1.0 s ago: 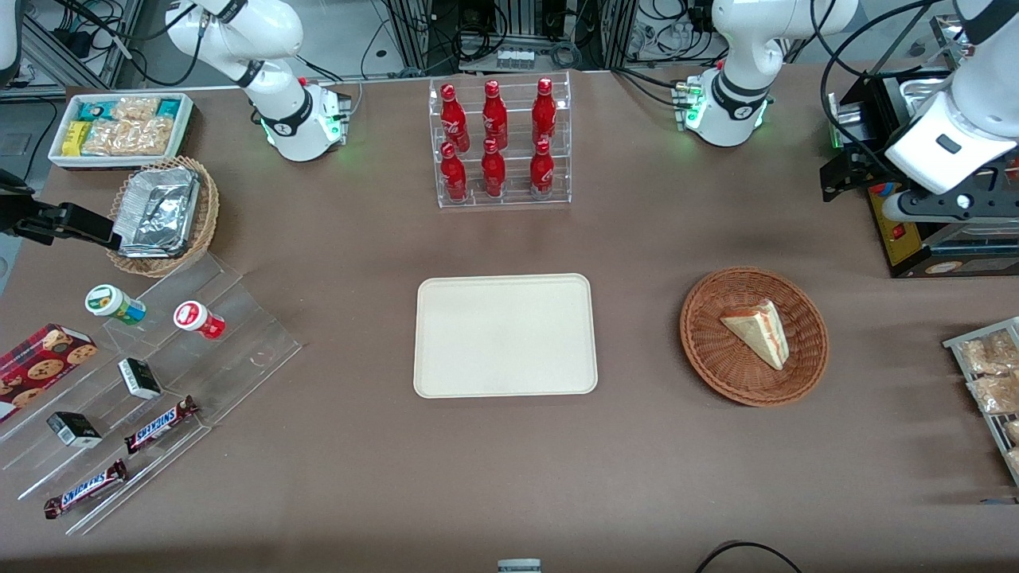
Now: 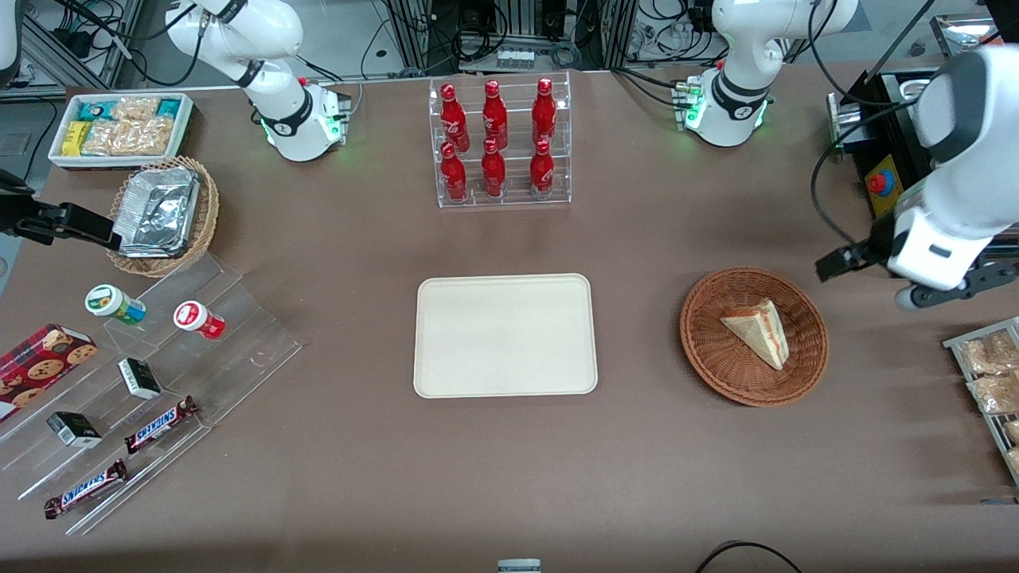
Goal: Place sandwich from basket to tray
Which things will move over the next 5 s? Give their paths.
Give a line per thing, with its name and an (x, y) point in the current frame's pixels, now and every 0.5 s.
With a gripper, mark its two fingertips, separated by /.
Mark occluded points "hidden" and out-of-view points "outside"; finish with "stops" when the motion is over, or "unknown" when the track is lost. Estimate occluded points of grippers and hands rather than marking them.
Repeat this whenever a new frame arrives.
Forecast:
triangular sandwich: (758, 333) (758, 333) (758, 333) (758, 333) (758, 333) (748, 330) (700, 299) (634, 291) (563, 308) (505, 322) (505, 322)
gripper: (823, 274)/(877, 258) (787, 305)/(821, 278) (769, 310)/(799, 284) (762, 321)/(789, 294) (750, 329)/(774, 304) (758, 323)/(767, 315) (729, 287)/(734, 284) (589, 256)/(595, 254) (500, 296)/(506, 295) (499, 304)/(504, 304) (500, 306)/(507, 306)

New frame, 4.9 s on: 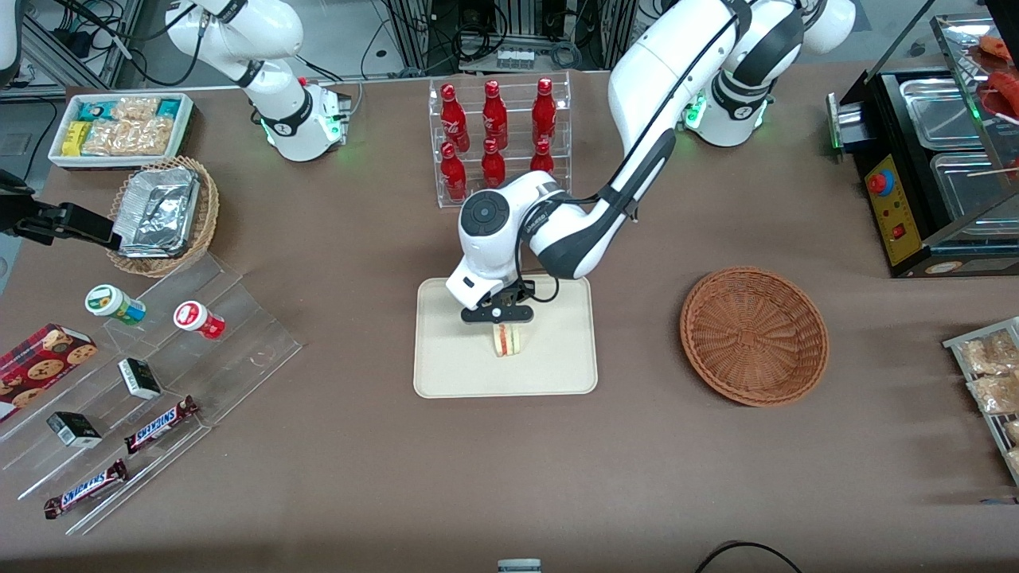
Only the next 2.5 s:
gripper: (501, 306)/(507, 306) (487, 307)/(519, 306) (507, 296)/(558, 288) (607, 274)/(662, 253) (738, 254)/(802, 237) (875, 205)/(943, 198)

